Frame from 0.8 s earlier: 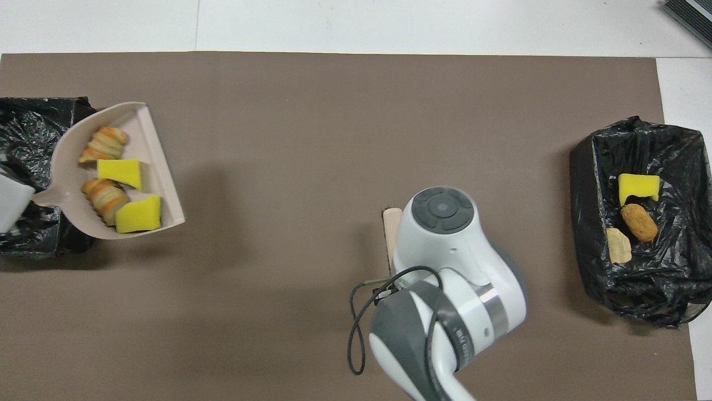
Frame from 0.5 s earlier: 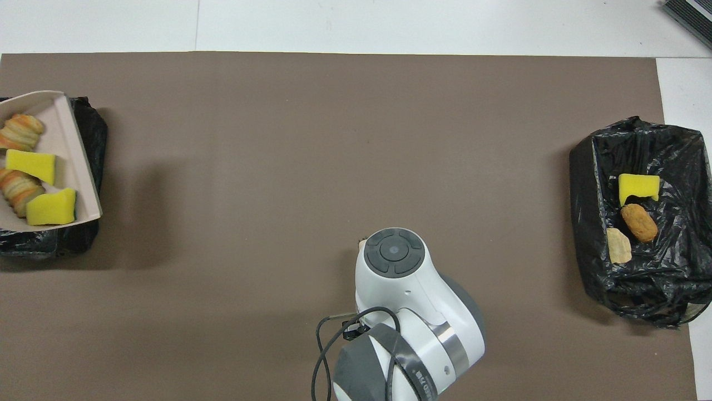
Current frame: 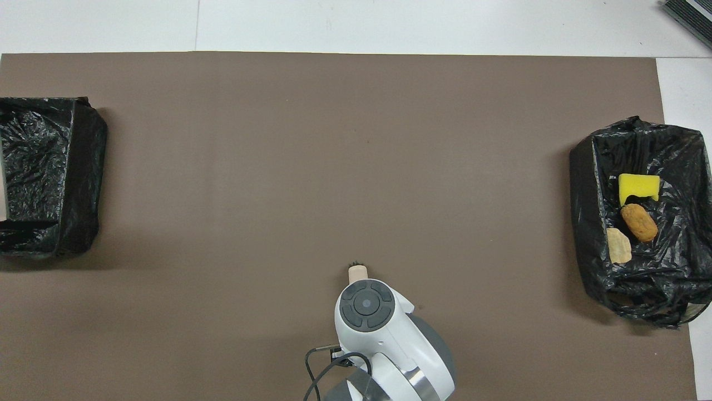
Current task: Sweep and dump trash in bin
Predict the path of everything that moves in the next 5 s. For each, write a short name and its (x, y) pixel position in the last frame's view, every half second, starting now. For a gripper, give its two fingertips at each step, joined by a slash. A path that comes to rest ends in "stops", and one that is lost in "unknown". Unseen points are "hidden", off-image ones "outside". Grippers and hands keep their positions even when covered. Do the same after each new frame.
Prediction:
beige dustpan: (1, 192) hidden hidden (8, 162) (122, 170) (255, 180) (315, 172) (340, 155) (351, 157) stops
striped croissant piece: hidden hidden (12, 208) (39, 211) (39, 211) hidden (39, 211) stops
robot's left gripper: outside outside outside outside (41, 204)/(34, 188) (213, 228)/(200, 219) (291, 216)/(276, 212) (339, 193)/(325, 192) (354, 199)/(341, 197) (359, 202)/(325, 199) (282, 175)/(236, 176)
robot's right gripper: (373, 362)/(362, 363) (379, 351)/(349, 354) (451, 267)/(406, 272) (532, 217)/(486, 222) (604, 190)/(552, 195) (669, 193)/(609, 195) (704, 194)/(640, 194) outside/(658, 191) (709, 193)/(645, 192) outside/(648, 191) outside/(651, 193)

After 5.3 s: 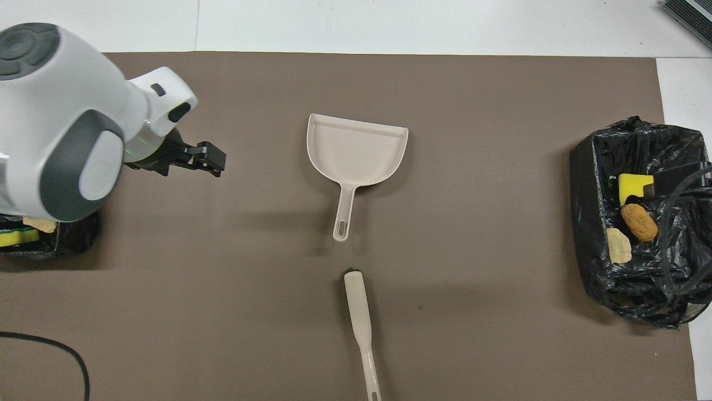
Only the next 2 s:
robot's left gripper: (217, 169)/(168, 169) (106, 195)/(48, 187) (75, 201)/(9, 190) (53, 204)/outside (41, 206)/outside

